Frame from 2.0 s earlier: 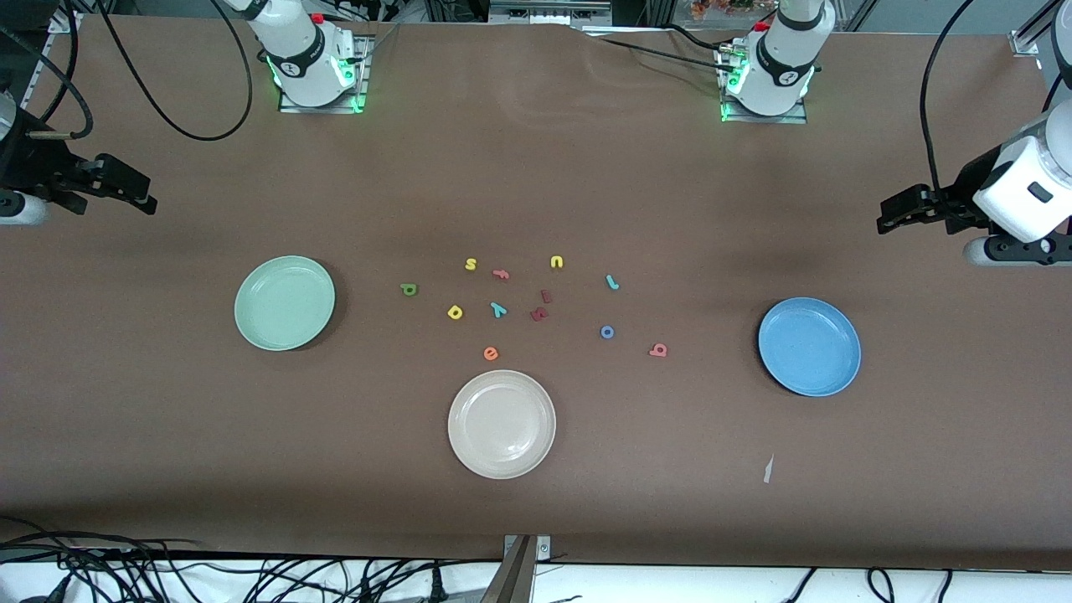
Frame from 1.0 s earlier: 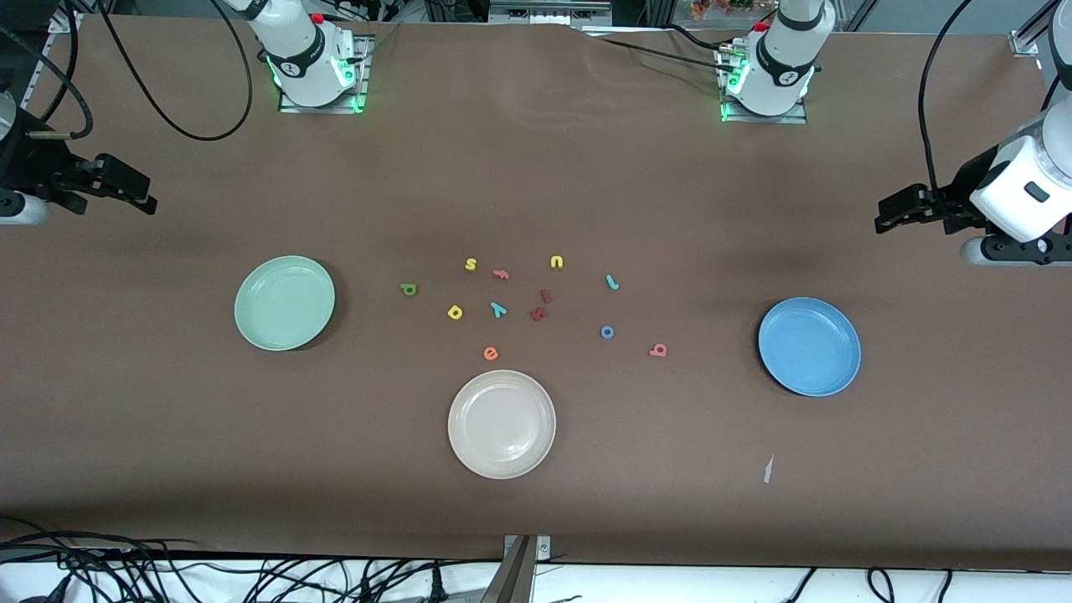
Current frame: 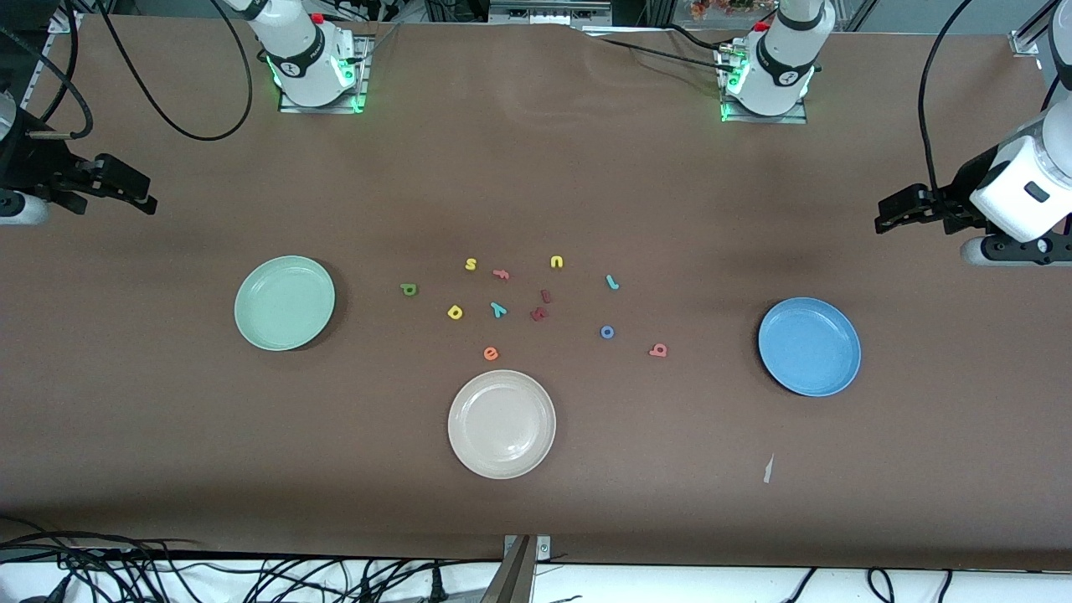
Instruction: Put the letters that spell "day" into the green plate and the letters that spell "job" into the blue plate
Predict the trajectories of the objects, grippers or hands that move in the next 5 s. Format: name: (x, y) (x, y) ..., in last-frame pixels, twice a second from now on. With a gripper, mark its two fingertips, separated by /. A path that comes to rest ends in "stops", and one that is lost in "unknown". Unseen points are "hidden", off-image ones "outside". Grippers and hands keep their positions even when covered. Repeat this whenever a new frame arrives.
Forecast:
robot's left gripper: (879, 226)/(942, 227) (879, 226)/(942, 227) (879, 226)/(942, 227) (878, 226)/(941, 227) (878, 226)/(941, 227) (878, 226)/(941, 227) (878, 226)/(941, 227) (877, 226)/(940, 227) (877, 227)/(940, 227) (878, 229)/(941, 230) (858, 253)/(919, 256)
robot's right gripper: (88, 209)/(152, 210) (88, 209)/(152, 210) (88, 209)/(152, 210) (88, 209)/(152, 210) (88, 209)/(152, 209) (88, 209)/(152, 209) (89, 207)/(153, 208) (90, 206)/(154, 206) (94, 208)/(156, 209) (119, 189)/(180, 188) (126, 174)/(189, 171)

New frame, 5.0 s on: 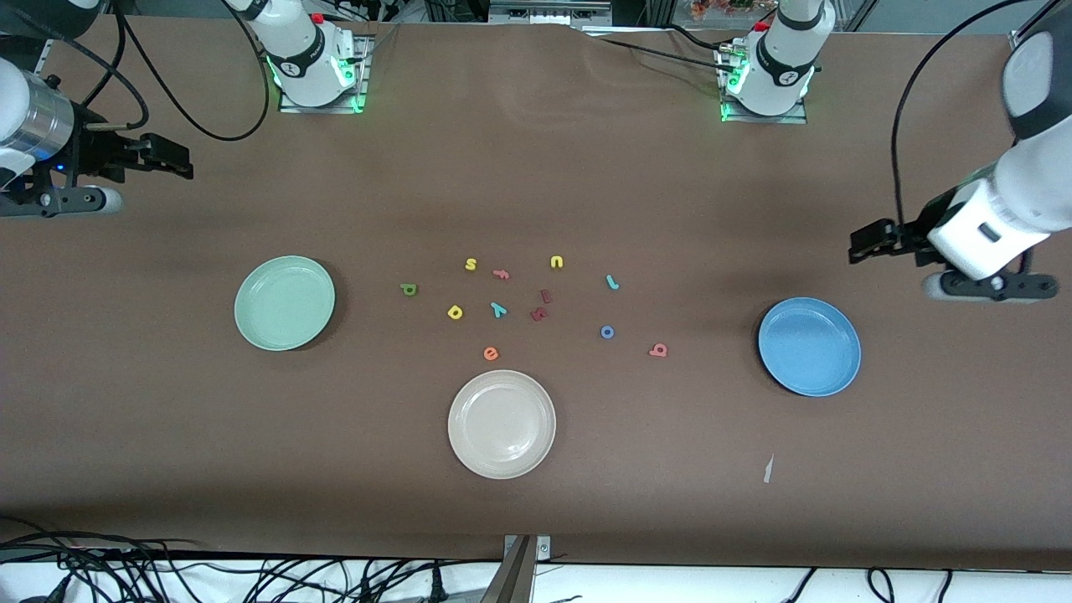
robot's left gripper: (851, 257)/(912, 260) (747, 292)/(801, 300) (627, 310)/(676, 316) (586, 320)/(630, 329) (588, 326)/(628, 334) (588, 324)/(617, 329) (593, 327)/(611, 330) (597, 328)/(609, 330) (623, 335)/(636, 337) (712, 332)/(726, 337) (784, 333)/(796, 339)
robot's right gripper: (126, 177)/(189, 174) (195, 205)/(259, 205) (296, 259)/(350, 265) (361, 282)/(397, 310) (396, 279)/(413, 314) (399, 270)/(412, 296) (401, 273)/(415, 300) (406, 280)/(414, 295) (407, 287)/(412, 298) (330, 281)/(338, 291) (286, 278)/(296, 289)

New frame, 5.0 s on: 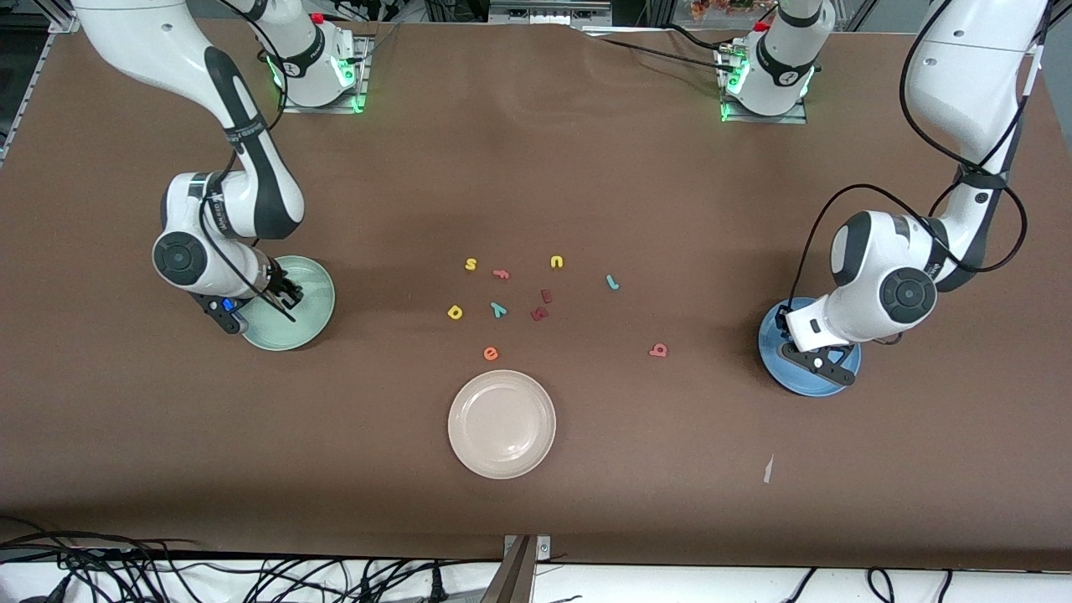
yellow letter a: (454, 312) (454, 312) (454, 312) (454, 312) (454, 312) hidden hidden hidden hidden (306, 295) (306, 295)
robot's left gripper: (784, 333)/(797, 339) (785, 325)/(813, 336) (687, 306)/(732, 309) (609, 284)/(651, 272) (598, 291)/(632, 272) (598, 294)/(620, 280) (599, 291)/(610, 284) (608, 295)/(614, 292) (664, 316)/(672, 315) (749, 332)/(757, 334) (791, 336)/(806, 344)
robot's right gripper: (284, 277)/(296, 290) (305, 270)/(336, 301) (389, 278)/(424, 303) (437, 299)/(469, 318) (443, 309)/(466, 322) (445, 314)/(456, 320) (371, 311)/(385, 315) (295, 303)/(308, 305) (290, 294)/(323, 297) (352, 288)/(395, 298) (447, 307)/(491, 312)

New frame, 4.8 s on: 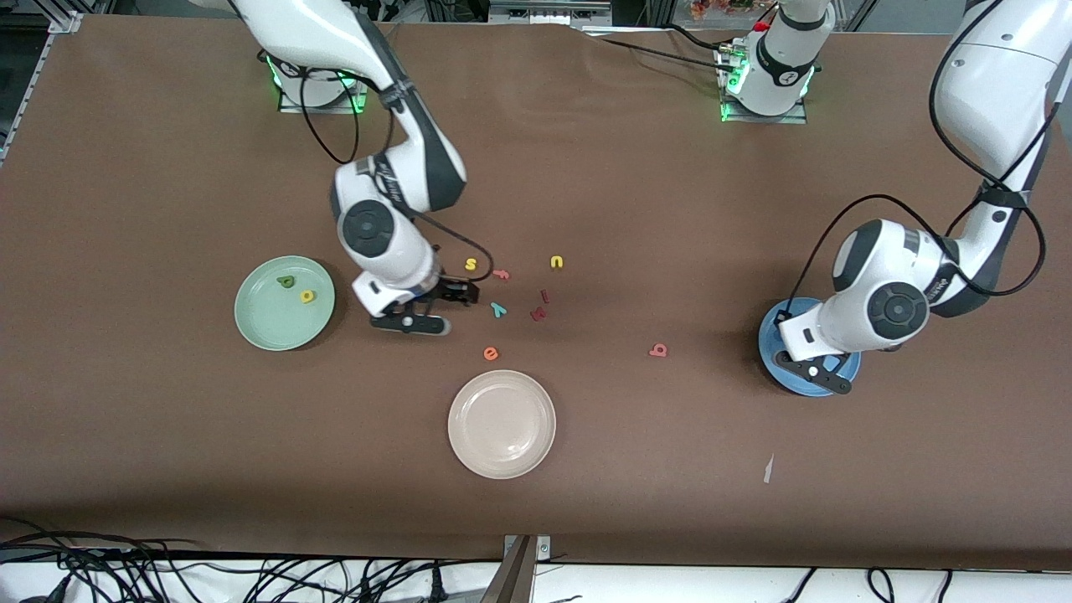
teal letter y: (498, 310) hidden hidden hidden hidden hidden hidden hidden (280, 308) stops
coral red letter b: (658, 350) (658, 350) hidden hidden hidden hidden hidden hidden (806, 362) stops
robot's left gripper: (790, 335)/(797, 339) (764, 345)/(799, 360) (671, 344)/(715, 352) (636, 349)/(679, 352) (641, 352)/(673, 353) (648, 354)/(665, 355) (661, 357)/(679, 358) (753, 361)/(771, 366) (803, 356)/(827, 370) (798, 360)/(845, 376) (829, 336)/(881, 348)
robot's right gripper: (423, 298)/(467, 303) (480, 308)/(513, 310) (490, 307)/(514, 308) (495, 309)/(503, 310) (474, 311)/(479, 312) (365, 308)/(371, 308) (280, 303)/(286, 303) (266, 301)/(286, 298) (224, 307)/(273, 299) (196, 303)/(251, 291) (190, 294)/(246, 281)

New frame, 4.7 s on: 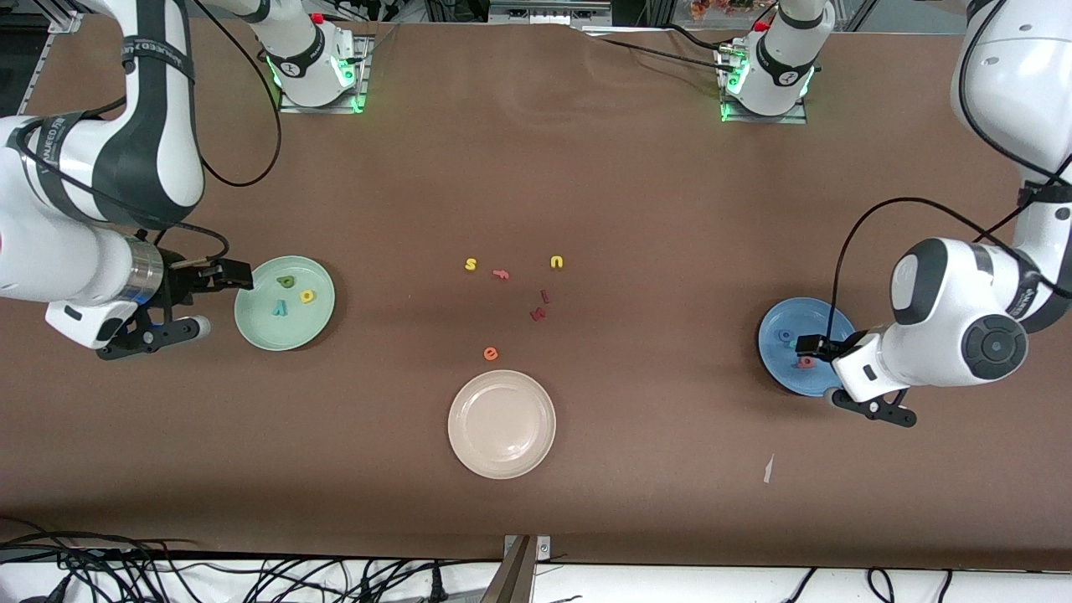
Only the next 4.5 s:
robot's left gripper: (802, 351)/(849, 365) (858, 334)/(913, 344) (912, 308)/(974, 313) (911, 238)/(980, 246) (910, 219)/(979, 229) stops

